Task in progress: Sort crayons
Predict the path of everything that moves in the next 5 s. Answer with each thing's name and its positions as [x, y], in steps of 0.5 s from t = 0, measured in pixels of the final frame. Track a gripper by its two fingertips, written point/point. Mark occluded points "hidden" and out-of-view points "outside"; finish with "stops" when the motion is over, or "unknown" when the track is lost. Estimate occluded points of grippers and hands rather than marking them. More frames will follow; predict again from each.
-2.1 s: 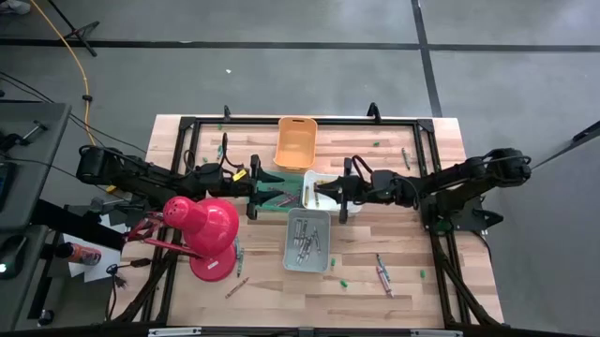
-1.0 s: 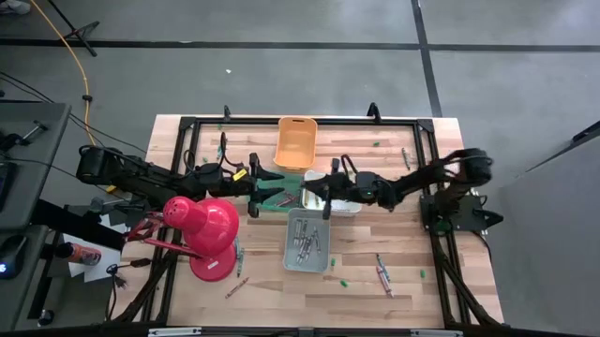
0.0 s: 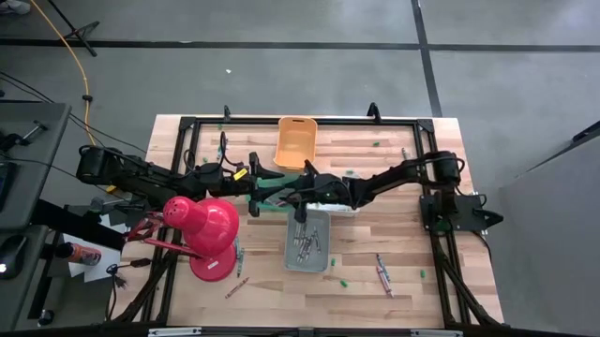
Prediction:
robot's left gripper: [285, 177]/[285, 187] [285, 180]/[285, 190] [285, 178]/[285, 189] [248, 167]/[252, 174] [226, 175]/[226, 184] [223, 179]/[222, 188] [224, 177]/[223, 185] [222, 182]/[220, 188] [214, 181]/[214, 181] [251, 155]/[251, 155] [277, 177]/[277, 177]
robot's right gripper: [279, 198]/[282, 187] [313, 178]/[318, 168] [337, 183]/[339, 172] [333, 181]/[335, 170] [332, 181]/[334, 170] [332, 181]/[334, 170] [331, 182]/[334, 170] [331, 182]/[334, 171] [331, 182]/[334, 170] [331, 182]/[334, 171] [331, 188]/[332, 177]

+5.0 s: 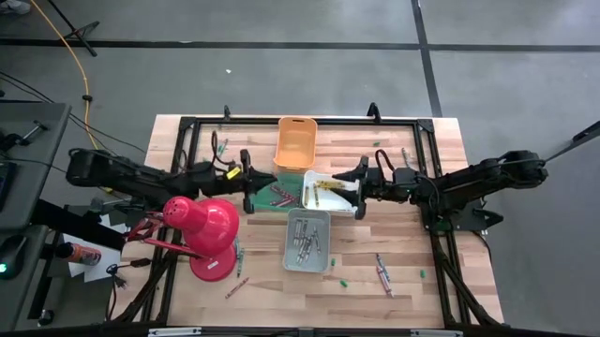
pink crayon: [276, 179] [281, 181] [286, 184] [279, 187] stops
robot's left gripper: [277, 177]/[277, 177] [289, 183]/[289, 183] [289, 184]/[289, 184] [287, 184]/[287, 184] [275, 188]/[275, 189] [278, 177]/[282, 187] [291, 182]/[293, 193] stops
robot's right gripper: [331, 188]/[332, 177] [331, 194]/[331, 182] [331, 194]/[331, 182] [331, 194]/[331, 182] [330, 191]/[331, 179] [330, 191]/[331, 179] [330, 192]/[331, 180] [329, 201]/[328, 190] [361, 261]/[367, 252] [376, 293]/[385, 286] [375, 286]/[385, 281]

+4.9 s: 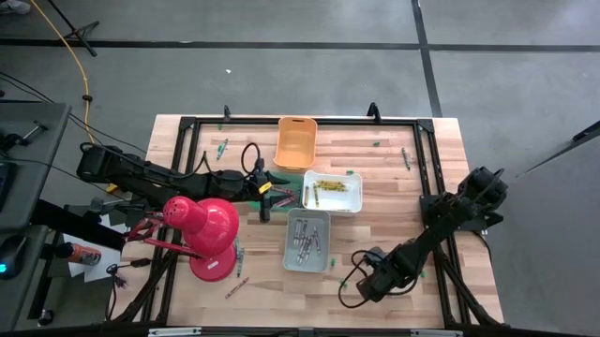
pink crayon: hidden hidden hidden hidden hidden hidden [338, 231] [315, 192] [315, 193] [302, 193] [288, 194]
pink crayon: hidden hidden [398, 249] [402, 240] [405, 227] [407, 215] [409, 206] hidden hidden hidden hidden
robot's left gripper: [290, 184]/[291, 195] [290, 184]/[291, 195] [289, 184]/[291, 195] [289, 184]/[291, 195] [287, 177]/[289, 188] [261, 168]/[265, 179] [261, 169]/[264, 180] [271, 176]/[272, 187] stops
robot's right gripper: [375, 288]/[385, 282] [375, 287]/[385, 282] [374, 287]/[384, 282] [383, 283]/[386, 281] [381, 278]/[381, 278] [384, 266]/[384, 266] [340, 232]/[340, 232] [314, 192]/[314, 192] [313, 192]/[313, 191] [311, 191]/[311, 190] [288, 191]/[288, 191]

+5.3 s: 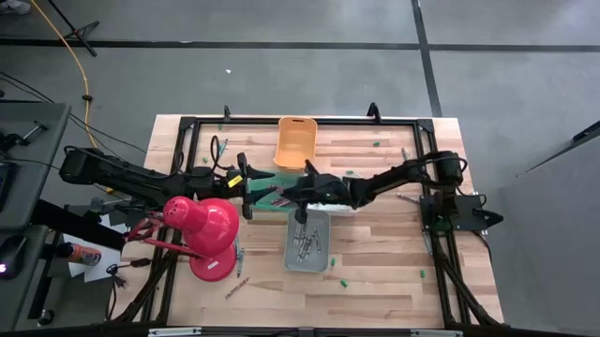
robot's left gripper: [276, 176]/[277, 188] [276, 176]/[277, 188] [276, 177]/[277, 188] [275, 174]/[277, 186] [276, 175]/[277, 186] [276, 175]/[277, 187] [276, 175]/[277, 187] [279, 185]/[280, 196] [273, 221]/[275, 231] [252, 273]/[250, 284] [241, 274]/[240, 286]
robot's right gripper: [282, 193]/[282, 193] [282, 195]/[285, 186] [316, 179]/[320, 169] [334, 188]/[335, 176] stops

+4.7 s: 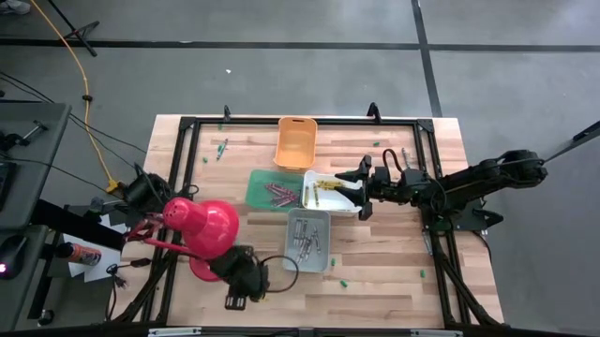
pink crayon: hidden [237, 287] hidden hidden hidden hidden hidden hidden [284, 181] [283, 184] [283, 186]
green crayon: hidden hidden hidden hidden hidden [248, 266] [255, 267] [260, 268] stops
pink desk lamp: [196, 237] [195, 239] [195, 238] [196, 239] [201, 233] [200, 222] stops
robot's left gripper: [245, 277]/[243, 289] [241, 274]/[241, 285] [241, 277]/[241, 278] [248, 289]/[248, 289] [284, 257]/[284, 257] [275, 234]/[275, 234] [285, 237]/[285, 237] [292, 199]/[292, 199] [285, 181]/[285, 181] stops

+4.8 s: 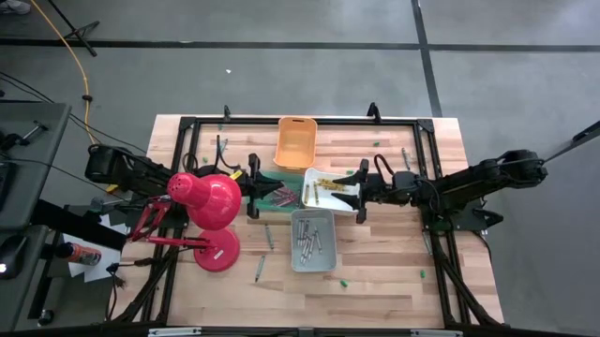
white bin: [333, 191] [333, 191] [333, 191] [333, 191] [333, 191] [333, 191] [333, 191] [333, 191] [333, 191] [341, 190] [346, 189]
robot's right gripper: [331, 193]/[332, 182] [332, 184]/[335, 174] [332, 181]/[335, 171] [332, 180]/[335, 170] [332, 180]/[335, 170] [332, 181]/[335, 170] [331, 185]/[334, 174] [331, 185]/[334, 175] [331, 185]/[334, 175] [357, 186]/[363, 179] [367, 176]/[374, 169]

